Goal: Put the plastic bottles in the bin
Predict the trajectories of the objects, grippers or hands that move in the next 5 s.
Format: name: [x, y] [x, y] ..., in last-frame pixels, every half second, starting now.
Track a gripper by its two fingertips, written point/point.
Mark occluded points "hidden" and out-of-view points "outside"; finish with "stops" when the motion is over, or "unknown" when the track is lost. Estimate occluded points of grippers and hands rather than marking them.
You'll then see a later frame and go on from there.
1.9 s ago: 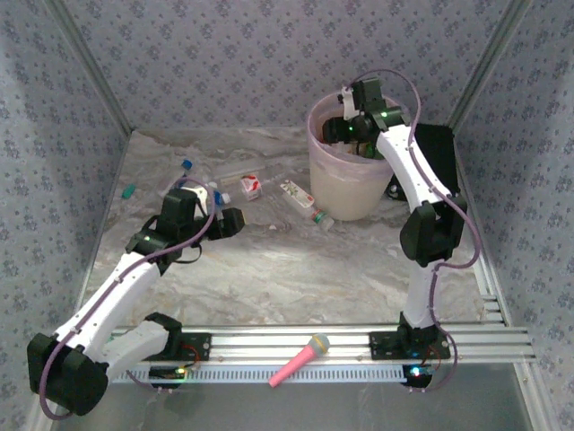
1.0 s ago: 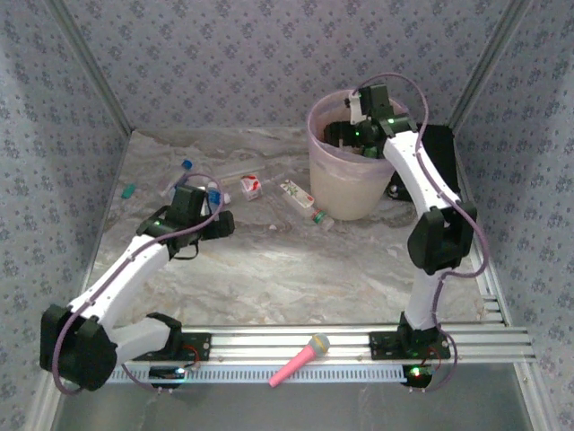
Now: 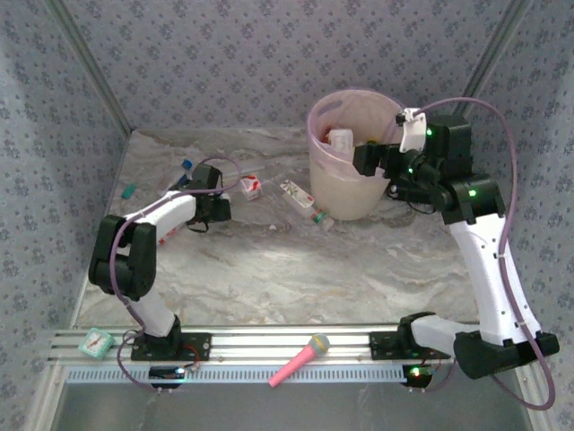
clear bottle with blue label and white cap: hidden hidden hidden [238, 175] [249, 174] [251, 171] [263, 141] [328, 93] [355, 115] [358, 141] hidden
robot's left gripper: [199, 217]/[222, 214] [203, 219]/[220, 216] [207, 192]/[223, 189] [236, 193]/[247, 194] [249, 191]/[258, 193] [250, 191]/[259, 193] [235, 192]/[256, 199] [211, 216]/[237, 207] [202, 224]/[229, 211] [200, 225]/[228, 211] [196, 228]/[223, 214]
robot's right gripper: [358, 151]/[392, 150] [354, 156]/[386, 154] [330, 154]/[359, 147] [256, 159]/[279, 152] [238, 168]/[258, 166] [240, 166]/[252, 166] [249, 133]/[262, 130] [320, 83]/[338, 81] [346, 105]/[365, 104] [349, 139]/[367, 136] [344, 157]/[362, 153]

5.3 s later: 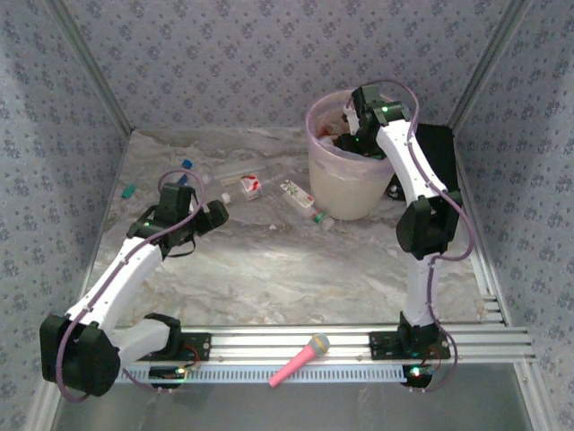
white bottle with red cap: hidden hidden [167, 227] [170, 224] [178, 224] [189, 216] [212, 196] [247, 186] [262, 187] [271, 177] [281, 158]
robot's left gripper: [193, 229]/[221, 214] [164, 225]/[195, 212] [143, 224]/[174, 214] [161, 225]/[191, 221] [169, 234]/[192, 230] [181, 231]/[194, 229] [211, 202]/[223, 199] [257, 192]/[264, 193] [271, 196]/[275, 199] [271, 195]/[277, 199] [261, 196]/[274, 204]
robot's right gripper: [342, 158]/[364, 153] [343, 149]/[372, 143] [360, 127]/[394, 123] [367, 121]/[402, 118] [367, 121]/[402, 118] [368, 123]/[403, 120] [314, 151]/[338, 138] [265, 166]/[281, 155] [253, 163]/[265, 155] [253, 163]/[259, 159] [262, 143]/[269, 138]

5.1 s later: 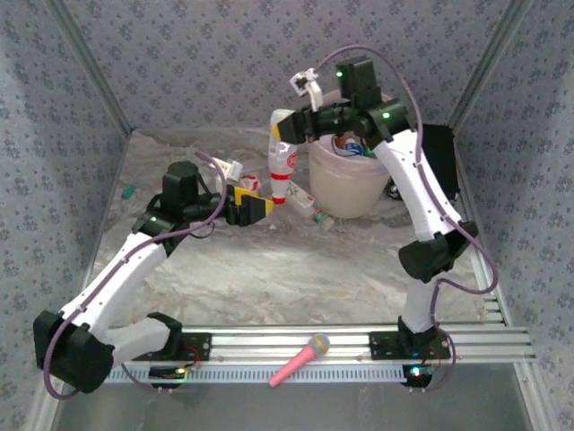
white bottle with red cap: [283, 154] [346, 110] [368, 114] [360, 137] [357, 142] [353, 145] [346, 145] stops
robot's left gripper: [258, 197]/[272, 205] [245, 205]/[265, 208] [241, 208]/[262, 210] [239, 209]/[261, 211] [238, 209]/[260, 211] [235, 210]/[257, 211] [228, 213]/[253, 209] [217, 201]/[247, 204] [215, 185]/[241, 197] [177, 162]/[205, 167] [166, 178]/[193, 179]
robot's right gripper: [273, 131]/[280, 127] [354, 77]/[368, 74] [365, 89]/[378, 88] [352, 123]/[364, 121] [344, 127]/[359, 124] [336, 139]/[359, 135] [337, 132]/[367, 127] [357, 139]/[390, 133] [367, 162]/[399, 160] [366, 167]/[398, 165] [366, 166]/[399, 164]

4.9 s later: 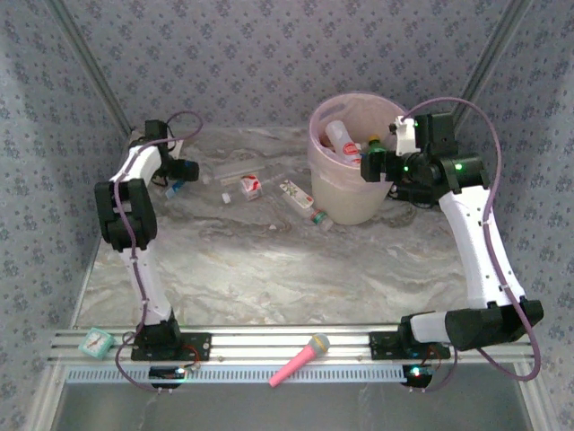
small clear bottle with blue cap: [178, 181] [178, 180] [176, 177] [188, 168] [208, 172] [218, 176] [222, 172] [231, 158] [293, 128] [367, 115] [373, 135]
robot's left gripper: [164, 175]/[192, 177] [165, 181]/[185, 181] [165, 181]/[181, 180] [177, 160]/[187, 152] [208, 178]/[210, 167] [213, 177]/[213, 165] [216, 174]/[216, 162] [217, 174]/[216, 153] [213, 174]/[217, 150] [213, 198]/[227, 179] [215, 202]/[231, 185]
robot's right gripper: [366, 167]/[399, 165] [367, 166]/[399, 164] [364, 167]/[396, 165] [329, 168]/[353, 159] [247, 183]/[270, 166] [220, 180]/[244, 166] [216, 186]/[235, 175] [223, 176]/[237, 169] [293, 130]/[308, 125] [367, 132]/[383, 132] [367, 145]/[391, 143]

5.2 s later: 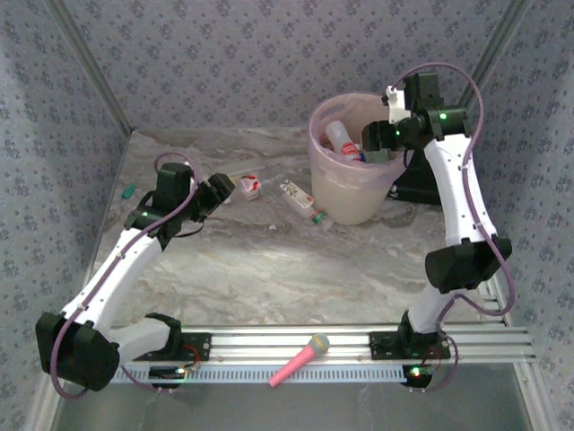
clear bottle with floral label and green band: [304, 202] [304, 202] [304, 202] [304, 202] [301, 207] [287, 221] [271, 232] [267, 234] [268, 233] [259, 199] [254, 178]
robot's left gripper: [214, 202]/[230, 186] [220, 206]/[237, 191] [257, 216]/[275, 200] [281, 209]/[296, 190] [289, 212]/[304, 194] [273, 225]/[286, 213] [252, 240]/[277, 223] [268, 265]/[293, 248] [276, 258]/[289, 249] [273, 235]/[284, 229] [246, 202]/[256, 199]
robot's right gripper: [368, 141]/[393, 140] [366, 149]/[381, 148] [366, 140]/[387, 139] [382, 132]/[409, 130] [387, 139]/[414, 137] [390, 138]/[417, 136] [390, 138]/[417, 136] [389, 137]/[416, 136] [384, 139]/[411, 137] [368, 142]/[393, 138] [305, 163]/[329, 154]

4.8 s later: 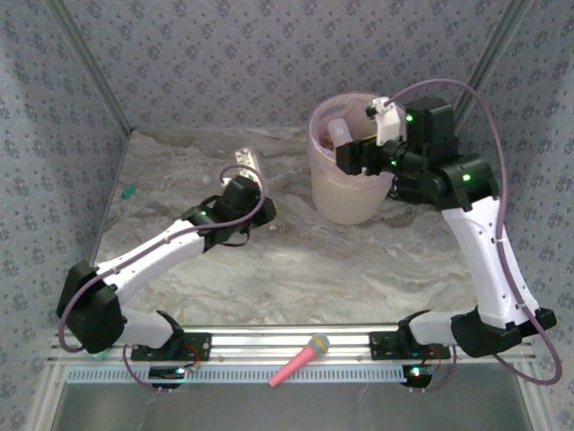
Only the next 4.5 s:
clear bottle with floral label and green band: [253, 180] [254, 176] [256, 172] [270, 151] [296, 124] [339, 127] [363, 131] [361, 136] stops
robot's left gripper: [259, 213]/[270, 208] [251, 200]/[260, 201] [259, 202]/[267, 204] [262, 200]/[269, 202] [249, 202]/[269, 206] [243, 204]/[265, 205] [238, 210]/[260, 209] [237, 209]/[260, 208] [238, 209]/[261, 208] [241, 200]/[265, 200]
robot's right gripper: [337, 151]/[359, 145] [267, 167]/[296, 158] [248, 162]/[270, 160] [251, 157]/[264, 156] [301, 96]/[316, 94] [364, 90]/[380, 88] [354, 129]/[367, 126] [349, 131]/[362, 129] [338, 141]/[365, 135] [356, 129]/[378, 125]

